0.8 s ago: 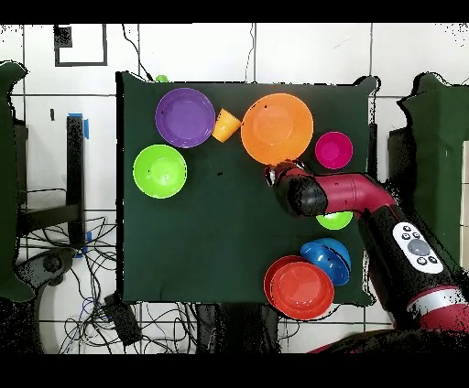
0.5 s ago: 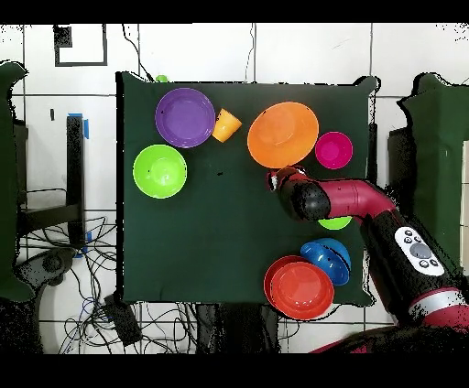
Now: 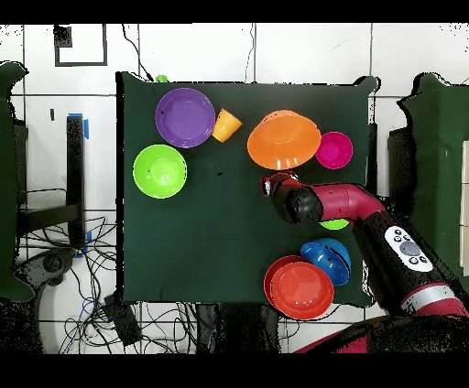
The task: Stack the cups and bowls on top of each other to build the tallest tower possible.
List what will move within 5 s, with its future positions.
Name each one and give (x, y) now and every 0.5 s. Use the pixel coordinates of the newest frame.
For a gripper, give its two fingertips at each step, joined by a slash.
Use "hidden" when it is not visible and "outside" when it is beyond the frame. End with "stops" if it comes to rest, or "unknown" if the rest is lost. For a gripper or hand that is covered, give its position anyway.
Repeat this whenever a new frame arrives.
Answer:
large orange bowl: (284, 140) (286, 115) stops
gripper: (265, 179)/(277, 176) (261, 183)/(273, 180) (261, 183)/(273, 180) (262, 178)/(274, 174) (268, 182)/(281, 177) (264, 183)/(276, 176) (263, 184)/(273, 175) (263, 198)/(272, 188) (254, 202)/(263, 192) (253, 193)/(259, 180) (258, 168)/(264, 155)

